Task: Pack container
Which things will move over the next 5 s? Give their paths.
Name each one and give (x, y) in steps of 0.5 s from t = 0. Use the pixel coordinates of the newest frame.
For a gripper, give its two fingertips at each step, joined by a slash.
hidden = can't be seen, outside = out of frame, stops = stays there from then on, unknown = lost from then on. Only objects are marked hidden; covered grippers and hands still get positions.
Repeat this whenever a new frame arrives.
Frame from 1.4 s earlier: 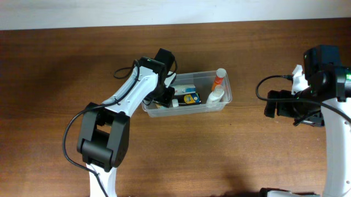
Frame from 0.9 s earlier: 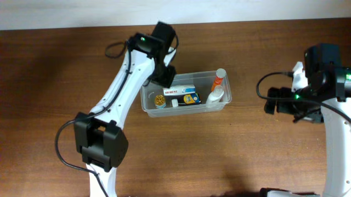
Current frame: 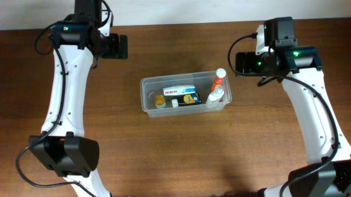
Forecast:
robot's left gripper: (95, 50)/(124, 50) (82, 59)/(115, 59) (73, 103)/(109, 103) (79, 132)/(113, 133) stops
robot's right gripper: (237, 66)/(265, 66) (245, 80)/(275, 80) (248, 131)/(279, 131) (252, 135)/(283, 136) (252, 135)/(283, 136) (257, 138)/(289, 139) (257, 131)/(288, 131) (253, 117)/(283, 117) (251, 119)/(280, 118) stops

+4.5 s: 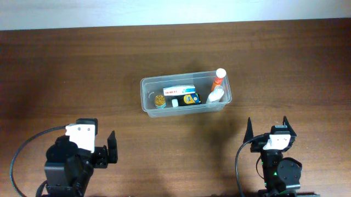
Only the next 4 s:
robot's left gripper: (80, 132)/(113, 133) (80, 132)/(113, 133) (79, 147)/(113, 148) (83, 124)/(115, 125) (85, 123)/(116, 122) (87, 127)/(117, 125) stops

